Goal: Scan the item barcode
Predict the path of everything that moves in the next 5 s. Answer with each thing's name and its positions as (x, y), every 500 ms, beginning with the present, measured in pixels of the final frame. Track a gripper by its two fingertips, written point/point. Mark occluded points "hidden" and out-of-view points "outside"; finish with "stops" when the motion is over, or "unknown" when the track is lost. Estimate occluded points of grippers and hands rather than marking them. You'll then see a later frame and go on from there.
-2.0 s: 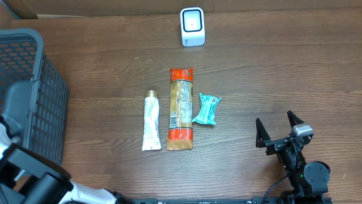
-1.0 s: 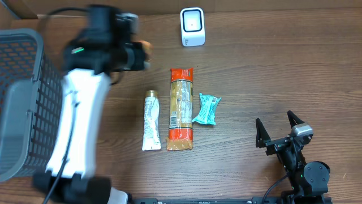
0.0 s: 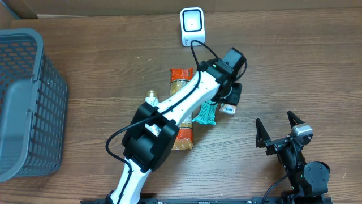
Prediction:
left gripper: (232, 104)/(226, 103) (198, 85)/(194, 87) (164, 66)/(162, 72) (135, 52)/(135, 61) (121, 50)/(121, 60) (118, 50)/(118, 60) stops
right gripper: (258, 118)/(289, 111) (258, 118)/(289, 111) (258, 118)/(289, 111) (258, 118)/(289, 111) (258, 118)/(289, 111) (258, 118)/(289, 111) (258, 118)/(289, 111) (258, 118)/(289, 111) (255, 120)/(286, 111) (248, 112)/(271, 110) (239, 96)/(252, 107)

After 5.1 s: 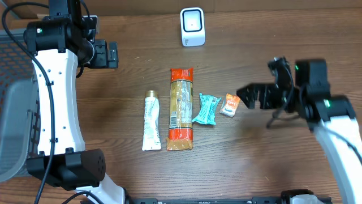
small orange tissue pack: (230, 105) (229, 105) (228, 105) (226, 104) (224, 103) (229, 103) (234, 103) (233, 105) (233, 108) (226, 110) (222, 111)
right gripper: (237, 92)/(248, 107) (235, 97)/(244, 108) (234, 102)/(241, 110) (230, 103)/(236, 109) (228, 102)/(233, 106) (234, 101)/(237, 104) (239, 101)/(240, 103) (237, 103)/(239, 105) (231, 109)/(238, 113) (221, 109)/(234, 115) (221, 100)/(233, 106)

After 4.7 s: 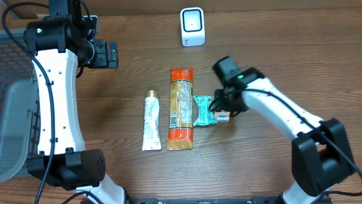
small orange tissue pack: (222, 111) (222, 111) (222, 111) (221, 110) (213, 100) (210, 86) (210, 82) (211, 36) hidden hidden hidden
right gripper: (216, 108)/(232, 114) (225, 95)/(234, 100) (219, 107)/(228, 112) (220, 109)/(223, 112) (214, 100)/(216, 102) (211, 86)/(213, 88) (210, 82)/(211, 85) (211, 37)/(213, 39) (199, 9)/(201, 10) (188, 16)/(191, 16) (188, 12)/(191, 12)

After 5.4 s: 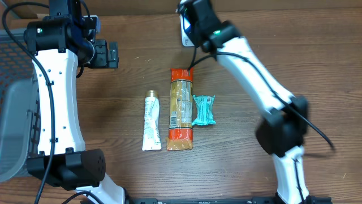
small orange tissue pack: hidden (270, 59) (273, 81) (281, 105) (281, 105) (281, 105) hidden hidden (281, 105) stops
teal packet: (204, 111) (204, 111) (204, 111) (204, 111) (204, 111) (204, 111) (204, 111) (204, 111) (208, 112) (210, 112) (211, 113)
right gripper: (188, 9)/(191, 9) (245, 40)/(247, 43) (274, 76)/(276, 79) (280, 98)/(288, 105) (258, 83)/(269, 91) (206, 90)/(215, 95) (204, 98)/(211, 105) (197, 101)/(207, 109) (198, 98)/(205, 101) (201, 96)/(209, 97) (199, 109)/(216, 112)

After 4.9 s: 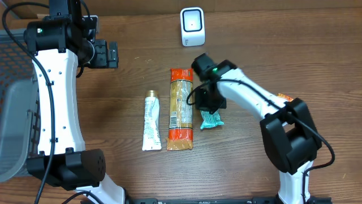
teal packet: (210, 113) (213, 115) (216, 117) (217, 117) (218, 113) (219, 106) (218, 102) (210, 102) (211, 99) (216, 103) (219, 106)
right gripper: (199, 108)/(216, 111) (197, 112)/(214, 114) (200, 119)/(217, 121) (204, 128)/(222, 130) (212, 122)/(227, 124) (222, 105)/(234, 109) (223, 95)/(236, 102) (217, 99)/(226, 104) (218, 95)/(221, 97) (222, 97)/(224, 100) (225, 101)/(228, 104)

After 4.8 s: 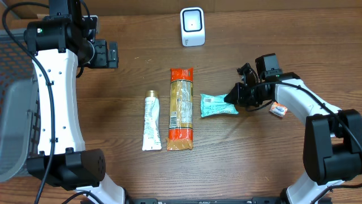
teal packet: (218, 105) (219, 107) (218, 108) (218, 109) (220, 104) (221, 99) (221, 92) (220, 79) hidden hidden (201, 7)
right gripper: (224, 99)/(226, 101) (226, 105)/(230, 108) (225, 109)/(229, 112) (225, 110)/(228, 113) (228, 106)/(230, 109) (230, 102)/(231, 104) (229, 97)/(231, 99) (229, 83)/(230, 86) (213, 33)/(216, 34) (201, 3)/(205, 3) (201, 6)/(205, 6)

